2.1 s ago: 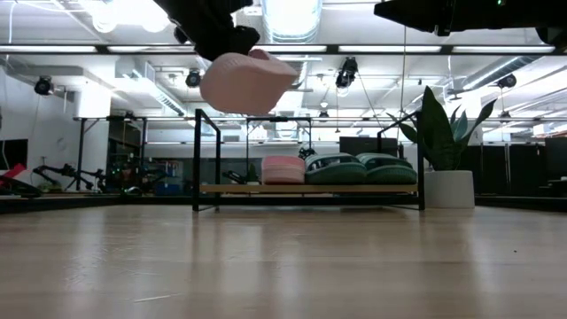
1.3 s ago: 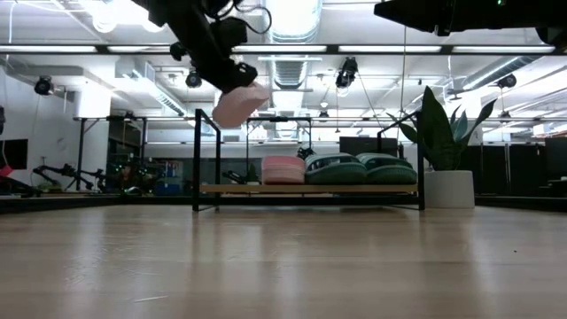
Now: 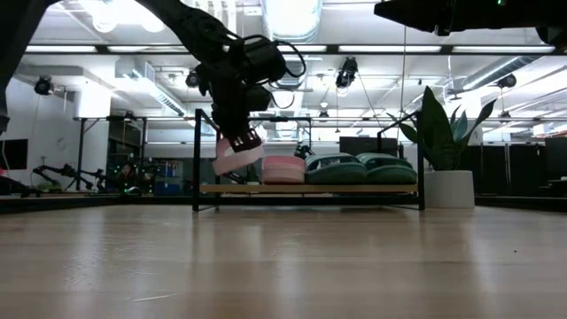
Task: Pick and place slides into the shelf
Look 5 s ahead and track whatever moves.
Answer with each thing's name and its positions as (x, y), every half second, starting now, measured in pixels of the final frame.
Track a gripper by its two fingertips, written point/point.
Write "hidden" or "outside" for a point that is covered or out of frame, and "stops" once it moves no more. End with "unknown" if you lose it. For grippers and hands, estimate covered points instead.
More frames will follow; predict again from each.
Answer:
pink slide: (237, 155) (233, 161) (232, 169) (232, 169) (233, 167) (230, 167) (229, 168) (235, 168) (241, 168) (246, 168) (246, 168)
green slide: (335, 169) (333, 169) (332, 169) (332, 169) (332, 169) (332, 169) (332, 169) (335, 169) (341, 169) (346, 168) (346, 168)
robot's left gripper: (233, 136)/(233, 136) (231, 144)/(231, 144) (233, 159)/(233, 159) (234, 155)/(234, 155) (228, 156)/(228, 156) (224, 156)/(224, 156) (232, 157)/(233, 158) (236, 163)/(241, 169) (253, 140)/(260, 143) (313, 42)/(308, 37) outside

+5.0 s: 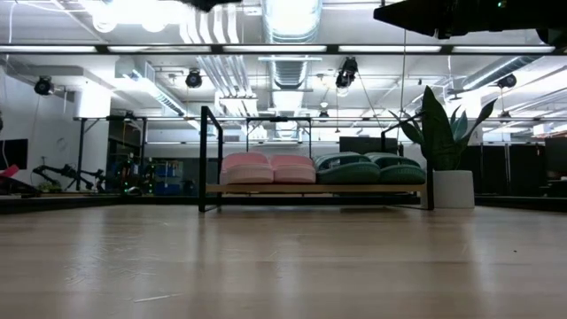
robot's left gripper: outside (168, 18)/(168, 18) (143, 72)/(143, 72) (141, 83)/(141, 83) (142, 85)/(142, 85) stops
robot's right gripper: (374, 16)/(373, 16) (374, 15)/(374, 16) (374, 16)/(373, 17) (397, 21)/(396, 23) (418, 53)/(418, 53) (426, 63)/(426, 63) (440, 67)/(440, 67) (441, 80)/(441, 80) stops

